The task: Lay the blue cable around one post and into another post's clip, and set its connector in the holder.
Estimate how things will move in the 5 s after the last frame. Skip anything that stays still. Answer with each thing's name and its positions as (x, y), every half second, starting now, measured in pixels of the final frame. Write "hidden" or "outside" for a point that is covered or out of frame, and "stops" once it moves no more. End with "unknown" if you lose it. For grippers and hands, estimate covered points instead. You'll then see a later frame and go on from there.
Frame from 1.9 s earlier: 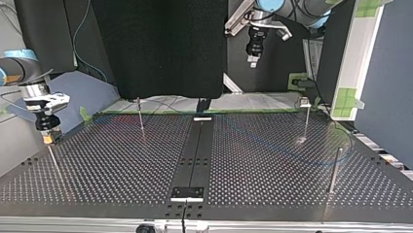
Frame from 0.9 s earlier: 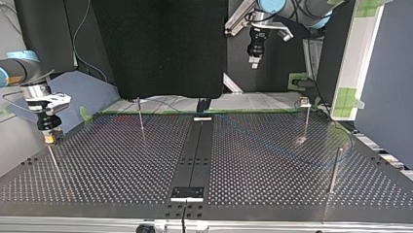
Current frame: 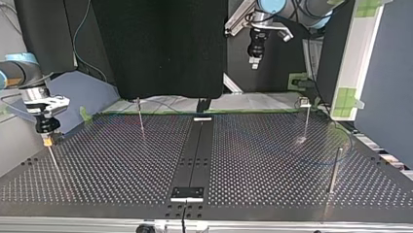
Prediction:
robot's right gripper: (53, 140) (56, 140) (56, 140) (54, 141) (53, 141) (51, 141) (47, 141) (40, 138) (33, 129) (32, 129) (70, 115)

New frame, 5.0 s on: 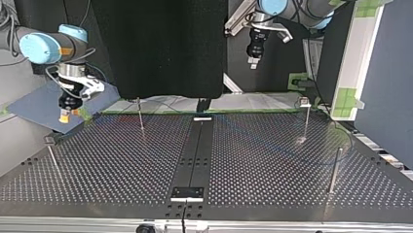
robot's left gripper: (252, 64) (251, 69) (250, 81) (253, 83) (255, 83) (260, 82) stops
robot's right gripper: (70, 115) (95, 107) (121, 107) (142, 104) (163, 94) (177, 81) (190, 69) stops

